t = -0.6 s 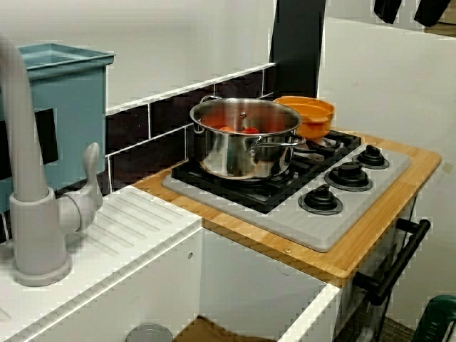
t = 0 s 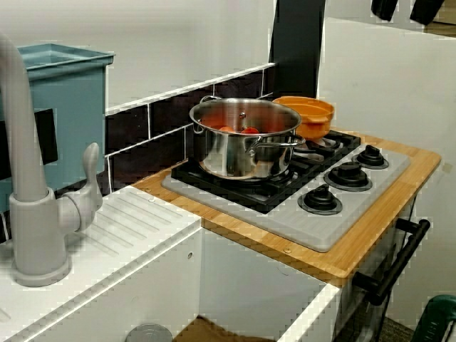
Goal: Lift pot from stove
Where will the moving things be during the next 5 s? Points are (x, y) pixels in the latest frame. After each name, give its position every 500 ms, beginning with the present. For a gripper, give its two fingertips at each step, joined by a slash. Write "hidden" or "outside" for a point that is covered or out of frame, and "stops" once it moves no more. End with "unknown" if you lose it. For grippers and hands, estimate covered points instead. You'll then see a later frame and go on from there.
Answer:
orange plastic pot: (304, 118) (304, 118) (304, 118) (304, 118) (304, 118) (304, 118) (304, 118) (304, 118) (306, 118) (309, 119) (317, 122)
black robot gripper: (382, 19)/(418, 24) (362, 40)/(396, 45) (342, 60)/(374, 67) (322, 81)/(352, 88) (321, 90)/(352, 98) (323, 97)/(354, 104) (319, 103)/(349, 109) (314, 109)/(343, 115) (318, 112)/(348, 122) (324, 116)/(355, 128) (332, 122)/(356, 133)

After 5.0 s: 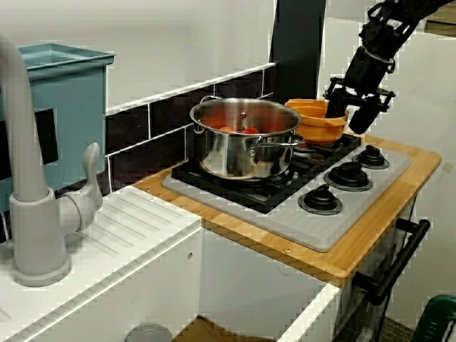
orange plastic pot: (317, 122) (327, 114) (336, 107) (348, 84) (361, 51) (372, 23) (377, 15) (377, 11) (376, 11) (375, 9) (375, 7)
black robot gripper: (332, 122)/(356, 133) (344, 115)/(363, 124) (356, 109)/(370, 115) (368, 87)/(382, 92) (381, 54)/(396, 60) (393, 26)/(409, 32) (397, 17)/(413, 22) (397, 14)/(414, 19) (396, 13)/(413, 18) (395, 11)/(413, 15) (395, 9)/(412, 13)

